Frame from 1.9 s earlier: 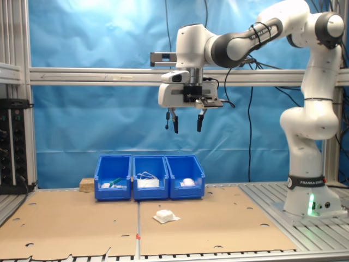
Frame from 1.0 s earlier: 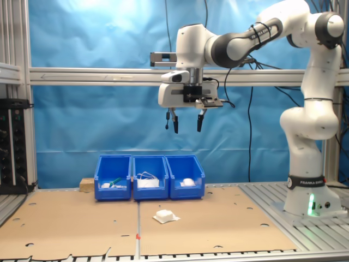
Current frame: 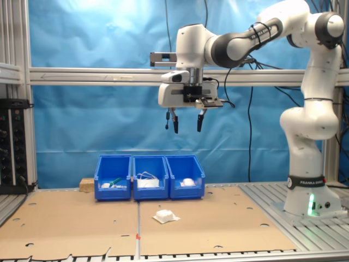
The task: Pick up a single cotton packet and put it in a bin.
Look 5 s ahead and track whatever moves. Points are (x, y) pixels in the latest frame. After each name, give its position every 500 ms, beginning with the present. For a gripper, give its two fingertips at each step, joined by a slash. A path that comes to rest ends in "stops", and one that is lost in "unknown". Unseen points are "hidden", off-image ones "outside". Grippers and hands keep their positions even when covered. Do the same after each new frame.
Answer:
robot gripper: (177, 133)/(199, 132) (177, 133)/(199, 132) (177, 133)/(199, 132) (177, 133)/(199, 132) (177, 133)/(199, 132) (177, 133)/(199, 132) (175, 134)/(197, 133) (170, 142)/(193, 142) (165, 158)/(187, 157) (159, 175)/(181, 174) (156, 192)/(177, 190)

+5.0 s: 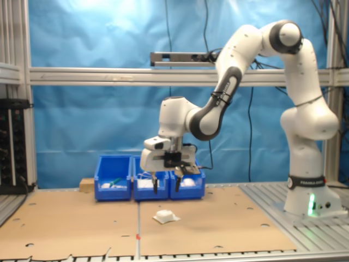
robot gripper: (156, 193)/(177, 192) (155, 207)/(176, 205) (154, 212)/(174, 210) (155, 217)/(176, 215) (155, 220)/(176, 218) (155, 220)/(176, 218) (155, 220)/(176, 218) (155, 220)/(176, 218) (158, 219)/(173, 217) (161, 218)/(169, 216) (161, 216)/(167, 215)

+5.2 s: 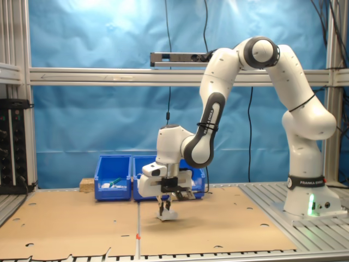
white cotton packet: (167, 214) (168, 189) (171, 161) (178, 150) (185, 155) (186, 158) (184, 159) (182, 165) (181, 174) (180, 182) (181, 184)
robot gripper: (161, 216)/(167, 214) (163, 191)/(169, 189) (165, 162)/(172, 161) (173, 151)/(179, 150) (180, 156)/(186, 154) (181, 159)/(187, 157) (179, 160)/(185, 159) (177, 161)/(184, 160) (176, 161)/(185, 160) (174, 162)/(186, 160) (173, 162)/(188, 159)

